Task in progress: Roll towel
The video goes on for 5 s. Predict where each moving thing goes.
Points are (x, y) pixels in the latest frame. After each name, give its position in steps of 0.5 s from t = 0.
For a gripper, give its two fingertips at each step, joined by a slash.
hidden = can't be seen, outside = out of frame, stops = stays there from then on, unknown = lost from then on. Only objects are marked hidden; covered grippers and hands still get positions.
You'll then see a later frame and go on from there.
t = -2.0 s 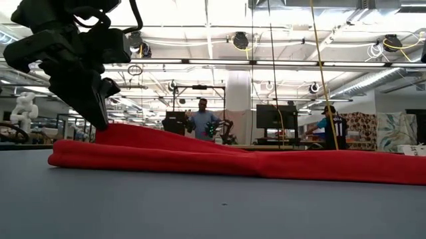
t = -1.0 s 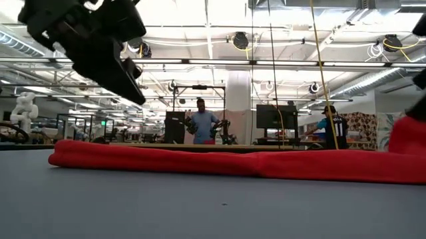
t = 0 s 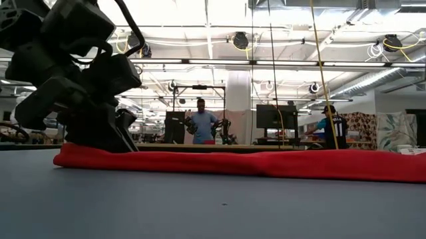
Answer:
red towel: (250, 163) (245, 163) (249, 163) (262, 164) (266, 165) (277, 168) (283, 172) (279, 174) (273, 177) (266, 177) (257, 175)
robot's left gripper: (134, 168)/(129, 170) (152, 101)/(148, 99) (121, 172)/(116, 173) (141, 133)/(138, 136) (137, 103)/(134, 99) (122, 161)/(120, 163) (139, 133)/(138, 138) (132, 139)/(133, 140) (152, 149)/(153, 152) (161, 132)/(163, 134) (159, 152)/(160, 153)
robot's right gripper: outside (394, 98)/(389, 101) (378, 185)/(378, 185) (373, 90)/(372, 90) (339, 140)/(338, 140) (323, 189)/(323, 189) (292, 163)/(292, 163) (261, 117)/(261, 117) (242, 174)/(242, 174) (228, 120)/(228, 120) (213, 109)/(213, 109)

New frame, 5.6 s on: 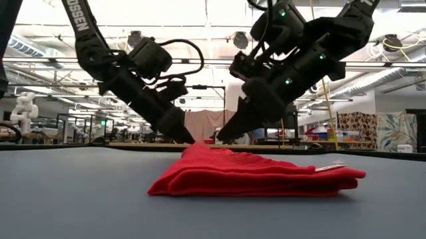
red towel: (248, 173) (250, 172) (249, 173) (246, 175) (246, 175) (246, 175) (246, 175) (247, 172) (259, 166) stops
robot's left gripper: (191, 138)/(193, 139) (158, 155)/(160, 156) (160, 154)/(161, 156) (161, 154)/(163, 155) (179, 133)/(180, 132) (194, 87)/(193, 85) (203, 110)/(203, 109) (204, 152)/(204, 152) (207, 150)/(207, 150) (220, 117)/(220, 116) (236, 66)/(236, 60)
robot's right gripper: (217, 141)/(217, 141) (238, 160)/(238, 160) (244, 159)/(245, 159) (235, 137)/(235, 137) (255, 119)/(254, 119) (284, 96)/(283, 96) (260, 110)/(260, 110) (244, 153)/(244, 153) (242, 155)/(242, 155) (246, 128)/(246, 128) (285, 127)/(285, 127)

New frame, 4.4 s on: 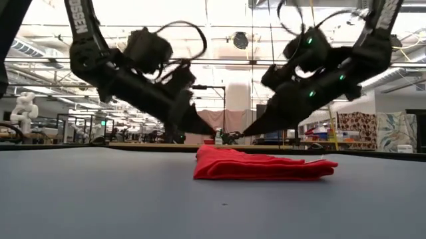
red towel: (257, 165) (257, 165) (257, 165) (257, 165) (257, 165) (257, 165) (257, 165) (258, 165) (262, 159) (265, 150) (262, 150)
robot's left gripper: (215, 128)/(216, 128) (234, 77)/(234, 74) (222, 41)/(216, 27) (194, 88)/(173, 86) (203, 105)/(174, 130) (215, 106)/(179, 135) (229, 144)/(201, 172) (228, 157)/(209, 177) (220, 174)/(218, 175) (238, 123)/(238, 123) (235, 132)/(234, 132)
robot's right gripper: (242, 135)/(242, 135) (279, 128)/(279, 128) (306, 117)/(305, 117) (328, 116)/(328, 117) (321, 116)/(320, 116) (325, 118)/(324, 118) (326, 119)/(325, 119) (326, 119)/(325, 119) (327, 121)/(327, 121) (336, 171)/(324, 162) (316, 181)/(297, 156)

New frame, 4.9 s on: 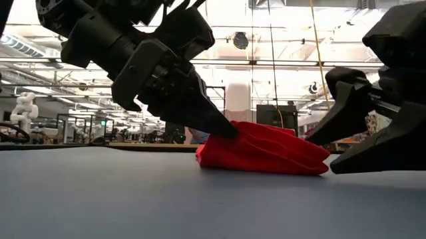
red towel: (262, 150) (261, 151) (257, 152) (261, 150) (251, 153) (249, 155) (246, 158) stops
robot's left gripper: (235, 132)/(235, 132) (234, 133)/(234, 133) (232, 136)/(232, 136) (225, 138)/(224, 138) (205, 164)/(204, 164) (214, 151)/(213, 150) (212, 161)/(212, 161) (212, 161)/(212, 161) (218, 156)/(217, 156) (222, 147)/(221, 147) (223, 145)/(223, 145)
robot's right gripper: (320, 181)/(300, 156) (314, 191)/(297, 168) (302, 189)/(300, 187) (309, 159)/(309, 159) (290, 163)/(289, 162) (290, 152)/(284, 149) (294, 193)/(283, 181) (284, 183)/(284, 182) (266, 149)/(266, 149) (276, 157)/(272, 155) (314, 158)/(296, 148)

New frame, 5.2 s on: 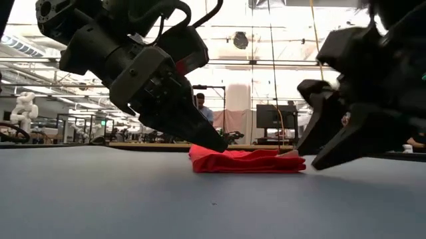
red towel: (245, 160) (242, 160) (239, 152) (235, 145) (231, 144) (232, 143) (238, 142) (245, 145) (246, 146) (245, 146) (243, 148)
robot's left gripper: (223, 146)/(223, 147) (226, 142)/(227, 142) (243, 98)/(244, 97) (222, 104)/(230, 106) (222, 133)/(230, 147) (232, 145)/(236, 150) (245, 148)/(245, 148) (252, 155)/(252, 155) (253, 155)/(253, 155) (252, 156)/(252, 156) (228, 165)/(226, 155)
robot's right gripper: (305, 174)/(292, 162) (289, 177)/(287, 175) (279, 146)/(279, 146) (271, 141)/(271, 141) (259, 131)/(259, 131) (258, 132)/(258, 132) (304, 136)/(283, 129) (283, 152)/(267, 132) (275, 153)/(264, 142) (272, 156)/(272, 155) (268, 156)/(268, 156)

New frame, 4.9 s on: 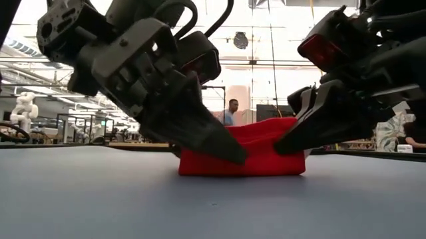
red towel: (244, 148) (240, 150) (238, 148) (234, 145) (236, 141) (233, 142) (229, 146) (225, 154) (225, 153) (231, 153) (230, 152)
robot's left gripper: (241, 164)/(240, 156) (188, 124)/(178, 112) (189, 140)/(184, 153) (204, 156)/(205, 157) (203, 106)/(203, 105) (198, 120)/(198, 119) (189, 131)/(189, 131) (187, 140)/(187, 140) (196, 134)/(196, 132) (199, 149)/(205, 125) (181, 60)/(177, 20)
robot's right gripper: (269, 156)/(269, 156) (266, 157)/(266, 157) (263, 155)/(263, 155) (261, 151)/(261, 151) (274, 132)/(273, 133) (315, 133)/(288, 127) (323, 134)/(282, 116) (268, 177)/(252, 147) (260, 195)/(250, 175) (266, 203)/(263, 198) (271, 212)/(268, 208)

